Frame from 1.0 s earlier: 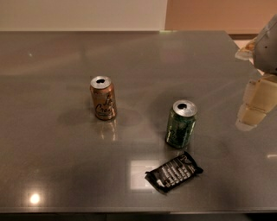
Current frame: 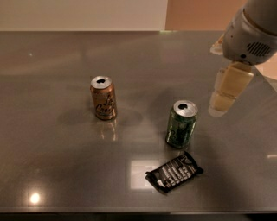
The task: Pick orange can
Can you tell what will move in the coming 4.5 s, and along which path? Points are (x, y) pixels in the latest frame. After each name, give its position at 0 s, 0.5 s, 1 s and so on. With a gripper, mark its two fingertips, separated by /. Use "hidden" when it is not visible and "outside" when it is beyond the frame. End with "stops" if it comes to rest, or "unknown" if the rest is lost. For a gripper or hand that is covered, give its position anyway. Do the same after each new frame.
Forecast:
orange soda can: (103, 98) (103, 98) (103, 98) (103, 98) (103, 98) (103, 98) (103, 98) (103, 96) (102, 91) (104, 76)
robot gripper: (215, 113)/(213, 50) (181, 102)/(182, 49) (156, 99)/(160, 50) (135, 104)/(141, 58) (119, 109)/(125, 67) (109, 112)/(115, 73) (105, 111)/(109, 78) (103, 103)/(106, 82) (104, 95)/(106, 79) (107, 81)/(108, 63)

